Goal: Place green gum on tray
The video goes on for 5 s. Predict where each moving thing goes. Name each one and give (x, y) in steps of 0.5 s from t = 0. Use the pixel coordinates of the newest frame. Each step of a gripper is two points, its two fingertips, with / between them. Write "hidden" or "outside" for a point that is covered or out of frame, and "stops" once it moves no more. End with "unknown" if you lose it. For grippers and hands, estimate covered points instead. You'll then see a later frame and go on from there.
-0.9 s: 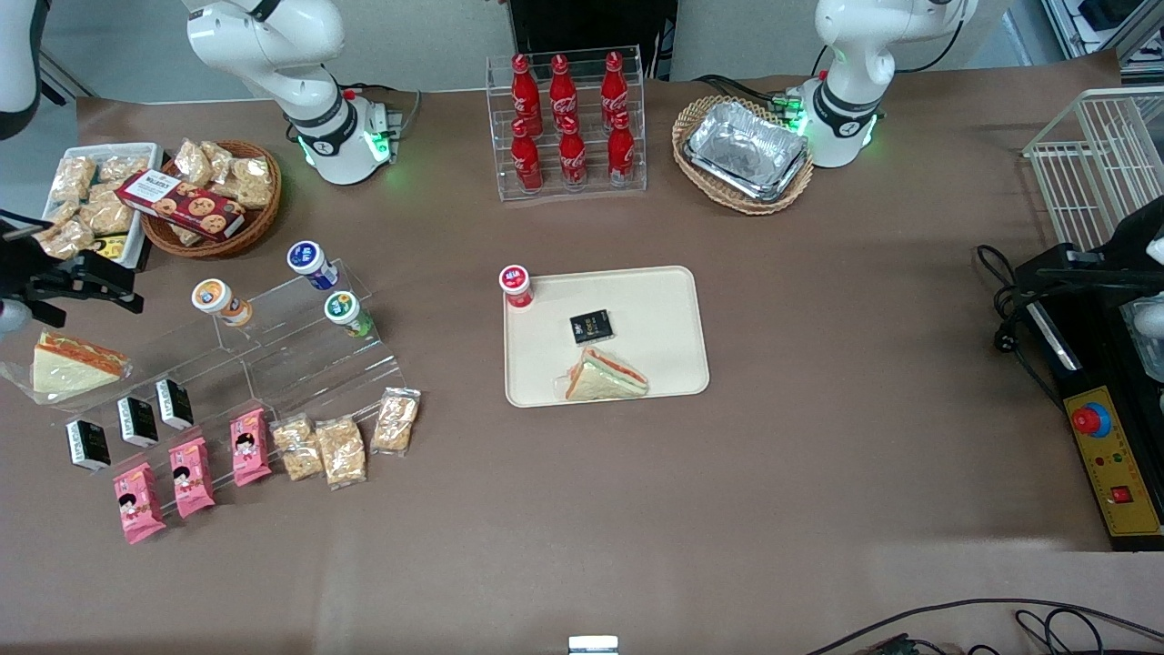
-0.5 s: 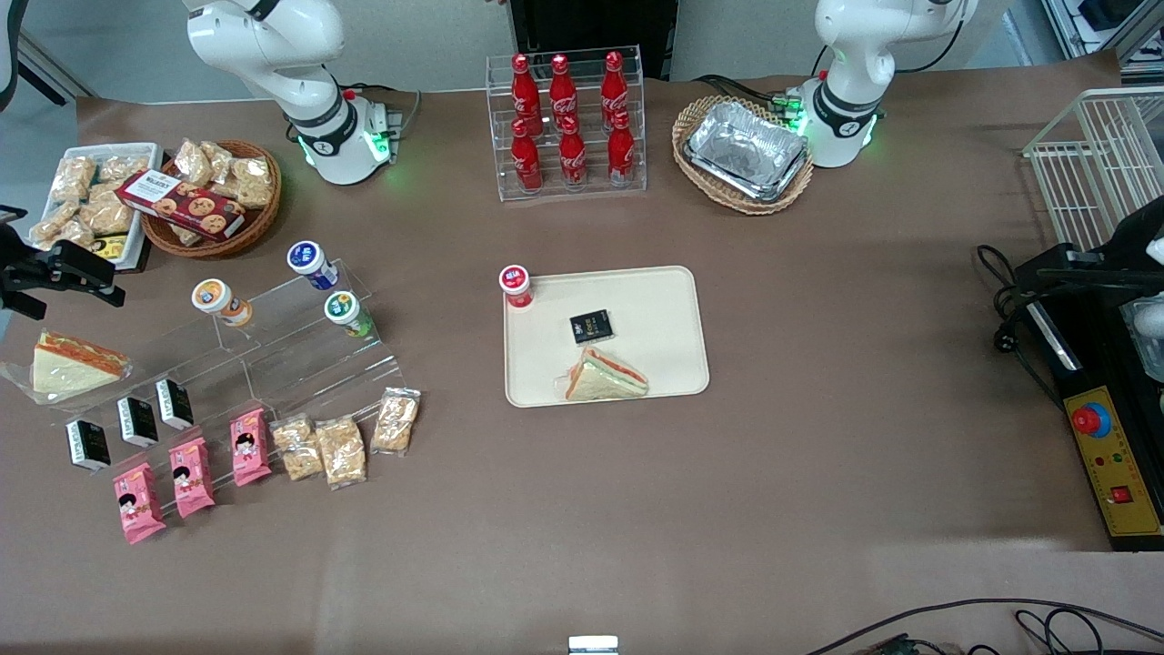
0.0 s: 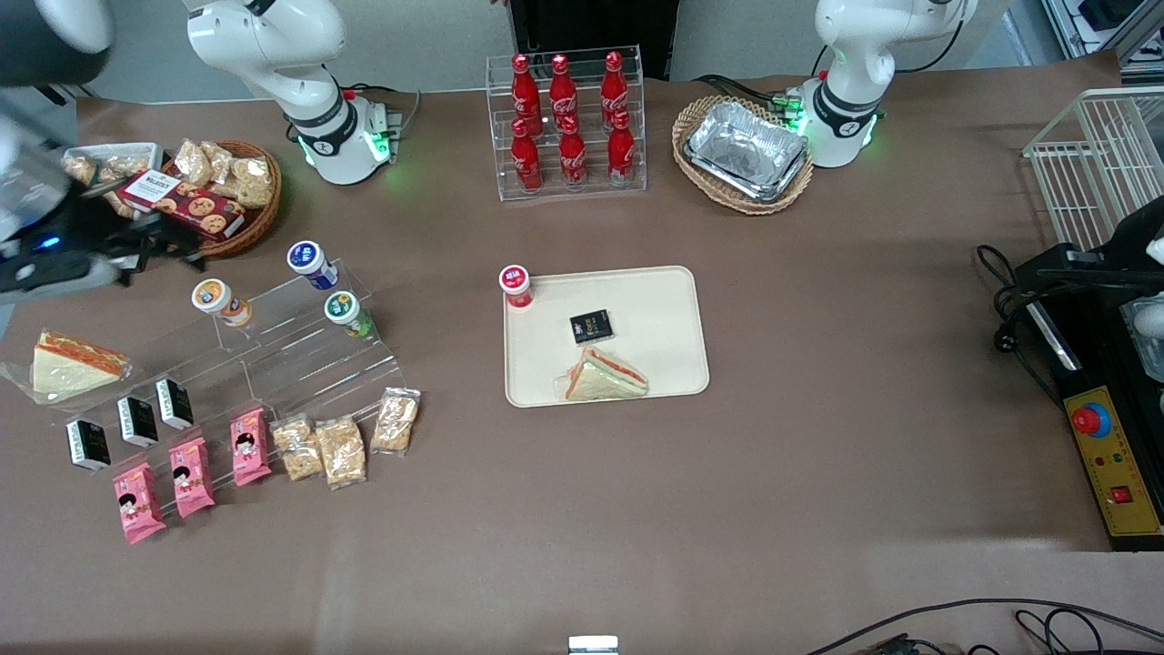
green gum bottle with white lid: (347, 313) (347, 313) (347, 313) (347, 313) (347, 313) (349, 314) (352, 315) (333, 297) (332, 271) hidden hidden
gripper: (136, 279)/(204, 265) (213, 245)/(278, 235) (275, 302)/(330, 293) (310, 331)/(359, 322) (325, 324)/(374, 316) (326, 318)/(374, 310) (338, 315)/(368, 310) (319, 302)/(351, 296) (285, 262)/(324, 253) (415, 238)/(454, 234) (517, 273)/(551, 271)

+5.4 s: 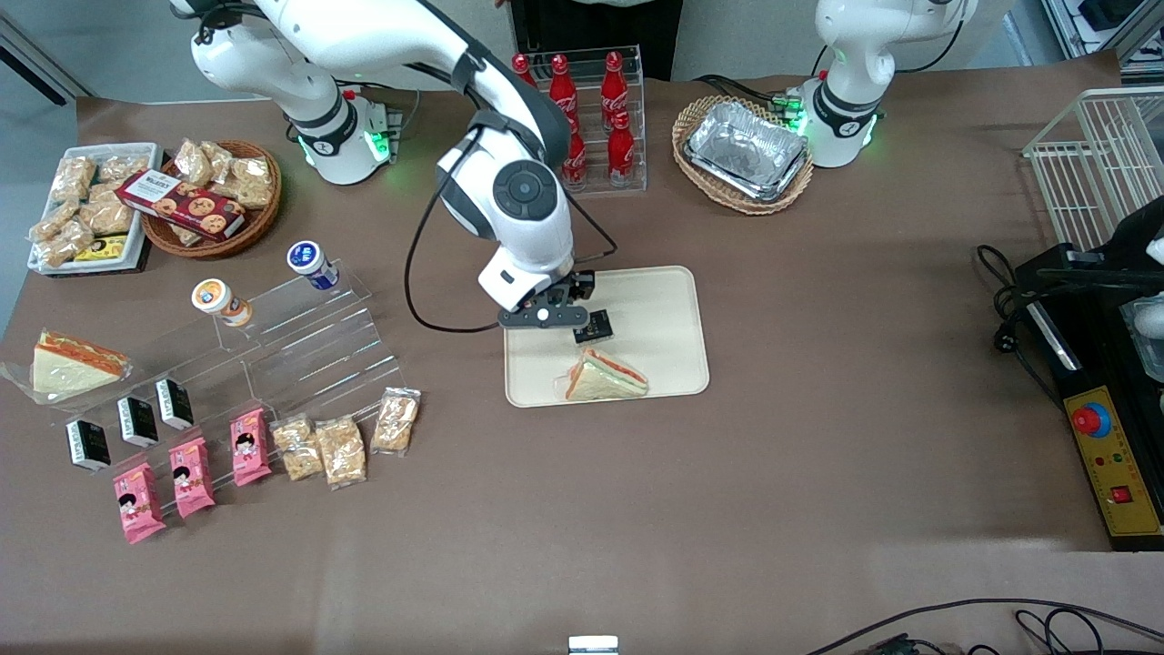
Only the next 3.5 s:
gripper: (539, 304)/(572, 303) (535, 324)/(566, 324) (532, 333)/(561, 332) (526, 318)/(555, 317) (531, 307)/(561, 307) (509, 299)/(560, 299) (360, 270)/(424, 269) (186, 267)/(254, 266)

